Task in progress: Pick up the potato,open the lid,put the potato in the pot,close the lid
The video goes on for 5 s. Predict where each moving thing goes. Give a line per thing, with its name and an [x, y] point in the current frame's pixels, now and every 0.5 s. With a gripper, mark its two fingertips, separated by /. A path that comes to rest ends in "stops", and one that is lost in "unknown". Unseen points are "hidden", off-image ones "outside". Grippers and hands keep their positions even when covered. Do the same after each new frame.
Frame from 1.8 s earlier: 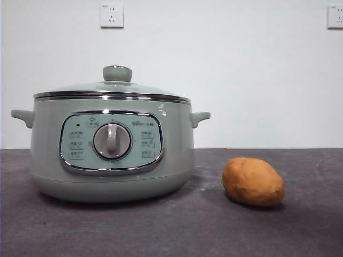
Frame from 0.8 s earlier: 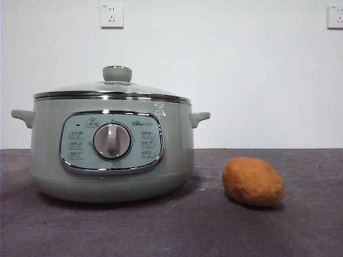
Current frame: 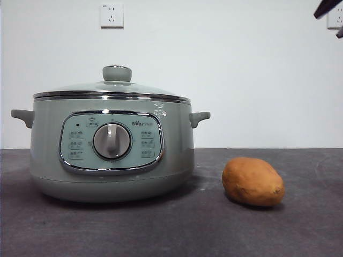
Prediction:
orange-brown potato: [253, 182] [253, 182] [254, 182] [269, 167] [315, 106] [320, 84] [317, 81] [273, 56] [187, 54] [124, 88] hidden
left gripper: outside outside outside outside [38, 22]/[62, 8] [100, 58]/[129, 46] [104, 78]/[132, 73] [106, 76]/[132, 72] outside outside outside
right gripper: [316, 17]/[338, 36] [257, 79]/[313, 102] [241, 139]/[291, 146] [241, 169]/[287, 164] [284, 110]/[336, 103] [290, 86]/[342, 81] [286, 83]/[339, 78] [243, 52]/[296, 60] [163, 46]/[210, 60] [103, 98]/[142, 101] [100, 136]/[140, 140]

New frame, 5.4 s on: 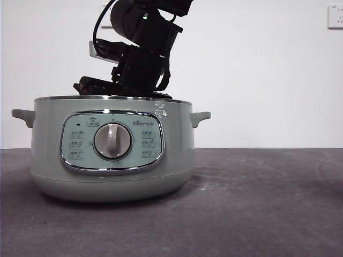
glass pot lid with knob: hidden hidden [105, 19] [114, 63] [114, 82] [113, 89] stops
left gripper: outside outside outside [107, 44]/[134, 46] [107, 70]/[134, 66] [103, 80]/[133, 76] [99, 80]/[135, 76] outside outside outside outside
right gripper: [94, 134]/[144, 140] [129, 35]/[177, 55] outside outside outside outside outside outside outside [305, 22]/[311, 28] [305, 22]/[311, 28]

